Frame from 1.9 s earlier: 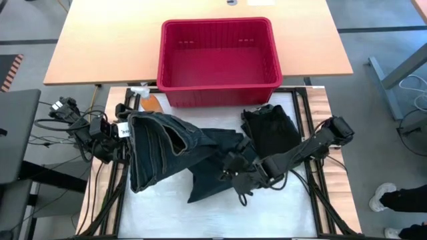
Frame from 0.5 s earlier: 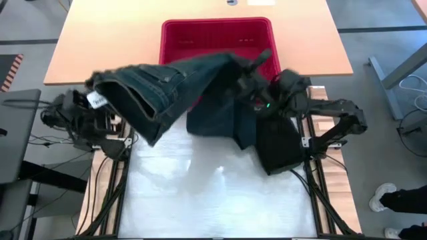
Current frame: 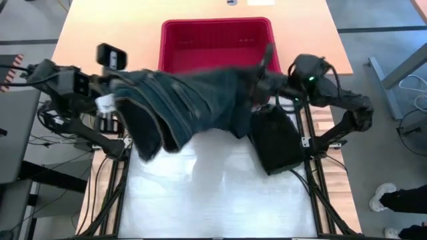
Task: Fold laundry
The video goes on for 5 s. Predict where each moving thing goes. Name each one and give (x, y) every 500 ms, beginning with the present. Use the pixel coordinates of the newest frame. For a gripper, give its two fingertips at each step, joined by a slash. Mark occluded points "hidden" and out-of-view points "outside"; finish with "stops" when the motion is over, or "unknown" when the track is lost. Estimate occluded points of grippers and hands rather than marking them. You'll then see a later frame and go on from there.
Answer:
dark blue jeans: (183, 105) (204, 113) (222, 109) (204, 113) (220, 112) (194, 127) (190, 92) (208, 68) (203, 101) (191, 149) (188, 171)
left gripper: (127, 81)/(127, 85) (152, 84)/(152, 88) (174, 74)/(175, 78) (162, 77)/(162, 81) (179, 76)/(180, 80) (163, 86)/(164, 90) (117, 47)/(118, 51) (141, 27)/(143, 31) (156, 81)/(156, 84) (166, 151)/(164, 155) (165, 209)/(162, 212)
right gripper: (236, 76)/(236, 80) (254, 76)/(252, 80) (251, 67)/(250, 71) (253, 88)/(252, 92) (256, 77)/(255, 81) (244, 124)/(244, 128) (258, 59)/(257, 63) (247, 28)/(245, 32) (224, 86)/(223, 90) (199, 165)/(199, 169) (191, 197)/(193, 201)

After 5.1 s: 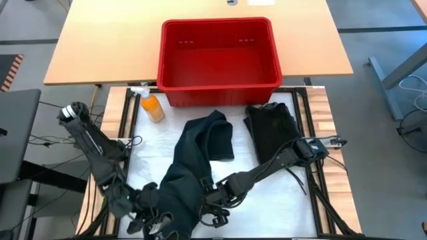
dark blue jeans: (188, 175) (183, 175) (173, 177) (168, 174) (167, 173) (169, 175) (168, 177) (168, 177) (168, 177) (168, 177) (173, 173)
left gripper: (164, 220)/(161, 223) (153, 233)/(151, 236) (145, 235)/(143, 238) (147, 235)/(143, 238) (149, 234)/(144, 239) (153, 225)/(142, 233) (153, 186)/(143, 198) (181, 173)/(173, 185) (183, 185)/(174, 194) (185, 196)/(176, 204) (187, 204)/(178, 210)
right gripper: (191, 201)/(192, 205) (191, 195)/(194, 205) (194, 155)/(195, 167) (195, 147)/(194, 158) (196, 138)/(195, 150) (202, 140)/(201, 151) (204, 143)/(203, 154) (205, 144)/(204, 154) (203, 143)/(202, 151) (201, 142)/(201, 148) (208, 133)/(207, 137)

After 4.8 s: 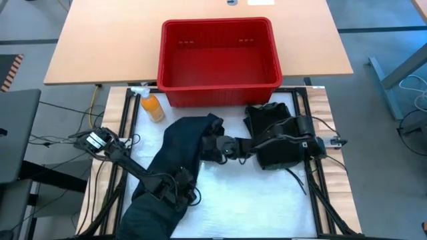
dark blue jeans: (168, 177) (181, 168) (199, 164) (209, 161) (204, 164) (200, 165) (200, 165) (199, 165) (199, 165) (199, 168) (198, 173)
left gripper: (185, 203)/(176, 210) (189, 204)/(181, 211) (197, 201)/(191, 206) (205, 196)/(199, 201) (201, 200)/(196, 205) (199, 203)/(193, 208) (196, 207)/(191, 211) (194, 209)/(189, 214) (193, 209)/(188, 214) (191, 212)/(186, 216) (187, 216)/(182, 220)
right gripper: (200, 142)/(200, 146) (219, 119)/(218, 123) (252, 113)/(250, 116) (278, 100)/(275, 103) (308, 85)/(309, 87) (295, 104)/(301, 98) (274, 121)/(281, 118) (264, 117)/(275, 120) (262, 119)/(271, 119) (266, 130)/(271, 129) (269, 144)/(274, 144)

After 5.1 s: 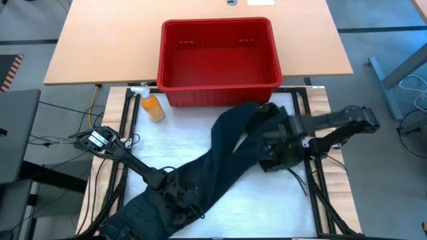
right gripper: (270, 148)/(274, 148) (271, 148)/(280, 146) (283, 138)/(291, 139) (283, 132)/(291, 135) (281, 126)/(288, 131) (282, 120)/(286, 124) (282, 114)/(286, 117) (281, 111)/(289, 116) (244, 126)/(254, 127) (216, 137)/(226, 136) (217, 136)/(221, 137)

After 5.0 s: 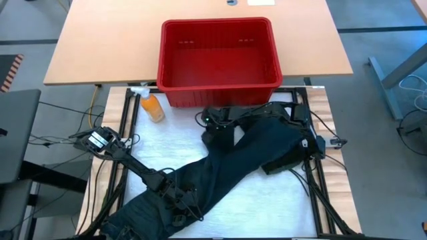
right gripper: (216, 136)/(220, 137) (231, 136)/(235, 137) (272, 149)/(275, 153) (280, 153)/(284, 158) (278, 142)/(284, 149) (270, 133)/(280, 135) (265, 133)/(274, 133) (270, 134)/(275, 135) (281, 129)/(285, 130) (292, 123)/(295, 126) (291, 120)/(296, 124)

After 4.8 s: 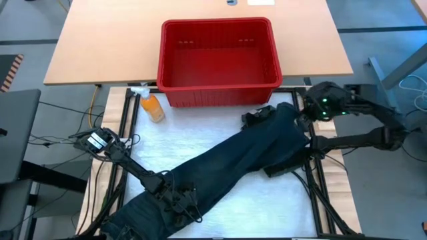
right gripper: (296, 121)/(300, 125) (284, 118)/(291, 123) (268, 119)/(277, 123) (254, 122)/(262, 121) (260, 121)/(265, 121) (269, 126)/(275, 125) (280, 134)/(287, 134) (289, 139)/(296, 141) (291, 135)/(298, 140) (294, 130)/(300, 134) (292, 130)/(298, 134)

